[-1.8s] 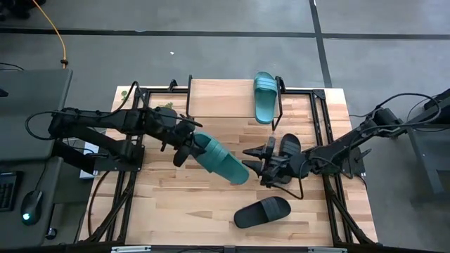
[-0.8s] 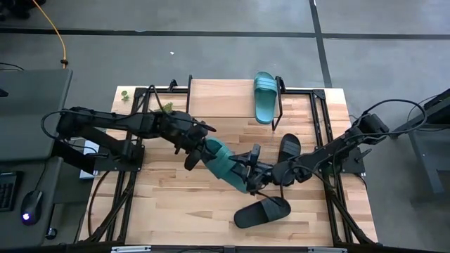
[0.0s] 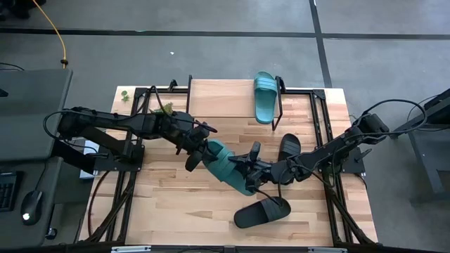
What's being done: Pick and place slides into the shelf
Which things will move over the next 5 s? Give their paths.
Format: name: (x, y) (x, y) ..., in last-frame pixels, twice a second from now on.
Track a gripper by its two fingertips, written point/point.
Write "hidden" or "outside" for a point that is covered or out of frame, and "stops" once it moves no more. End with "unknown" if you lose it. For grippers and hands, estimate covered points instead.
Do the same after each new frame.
teal slide: (229, 167) (231, 167) (233, 166) (234, 152) (235, 129) (236, 109) (236, 101) (238, 98) (242, 97) stops
robot's left gripper: (218, 159)/(218, 159) (218, 157)/(218, 158) (218, 149)/(217, 155) (202, 124)/(203, 131) (204, 139)/(205, 145) stops
robot's right gripper: (228, 162)/(229, 160) (229, 160)/(229, 160) (229, 157)/(229, 157) (233, 140)/(233, 140) (238, 112)/(238, 112) (243, 92)/(243, 92) (244, 85)/(244, 85) (245, 83)/(245, 83) (248, 83)/(248, 83) stops

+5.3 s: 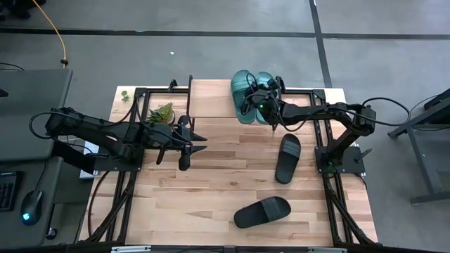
robot's right gripper: (249, 85)/(252, 82) (247, 88)/(252, 85) (245, 88)/(250, 84) (239, 94)/(243, 89) (233, 111)/(237, 106) (230, 129)/(233, 123) (237, 148)/(238, 142) (239, 149)/(240, 143) (260, 156)/(262, 149) (271, 160)/(273, 153) (278, 162)/(279, 156)

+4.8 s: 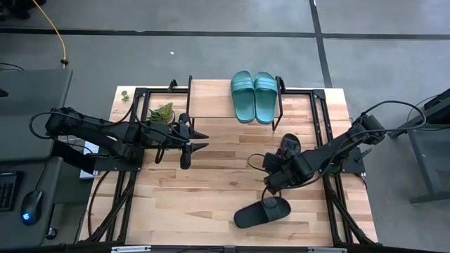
black slide: (288, 159) (288, 159) (288, 159) (288, 159) (287, 159) (287, 158) (287, 157) (286, 160) (279, 162) (270, 166) (262, 172)
robot's right gripper: (273, 162)/(275, 156) (283, 162)/(284, 156) (287, 162)/(288, 156) (280, 161)/(280, 156) (288, 156)/(289, 151) (293, 151)/(294, 146) (294, 149)/(295, 149) (294, 150)/(294, 150) (286, 149)/(286, 149) (272, 153)/(272, 153) (263, 158)/(263, 158)

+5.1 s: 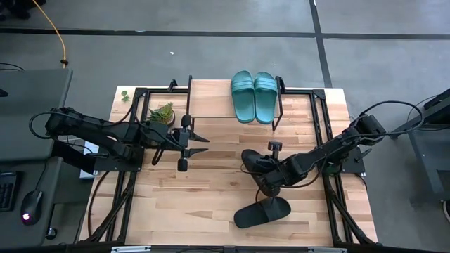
black slide: (260, 173) (250, 183) (247, 197) (246, 201) (245, 205) (243, 203) (241, 202) (239, 198) (237, 197) stops
robot's left gripper: (210, 142)/(209, 148) (208, 151)/(207, 157) (203, 169)/(201, 174) (205, 174)/(202, 179) (207, 174)/(201, 185) (213, 176)/(206, 188) (213, 179)/(206, 191) (213, 179)/(206, 191) (216, 180)/(209, 193) (222, 182)/(215, 194) (222, 181)/(215, 193)
robot's right gripper: (261, 159)/(261, 159) (248, 169)/(248, 169) (244, 183)/(244, 183) (242, 190)/(242, 189) (241, 190)/(241, 190) (239, 190)/(239, 190) (238, 187)/(238, 187) (236, 182)/(236, 182) (232, 181)/(232, 181) stops

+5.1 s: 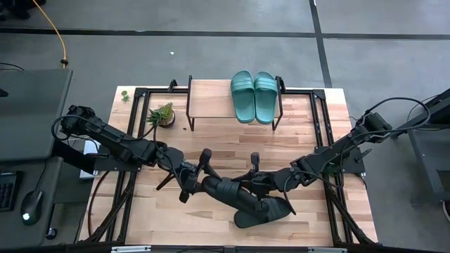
black slide: (235, 196) (235, 196) (235, 196) (234, 195) (234, 188) (235, 170) (233, 158) (228, 144) (215, 129) (207, 118) (202, 105)
robot's left gripper: (221, 182)/(215, 192) (219, 187)/(217, 189) (219, 186)/(217, 189) (219, 186)/(217, 188) (219, 181)/(218, 183) (219, 173)/(218, 174) (219, 161)/(219, 163) (214, 153)/(214, 155) (203, 140)/(203, 142) (198, 128)/(199, 129) (196, 114)/(197, 115)
robot's right gripper: (232, 181)/(232, 181) (232, 181)/(232, 181) (232, 182)/(232, 180) (232, 183)/(232, 177) (235, 174)/(236, 166) (248, 168)/(250, 161) (255, 164)/(256, 157) (258, 160)/(260, 154) stops

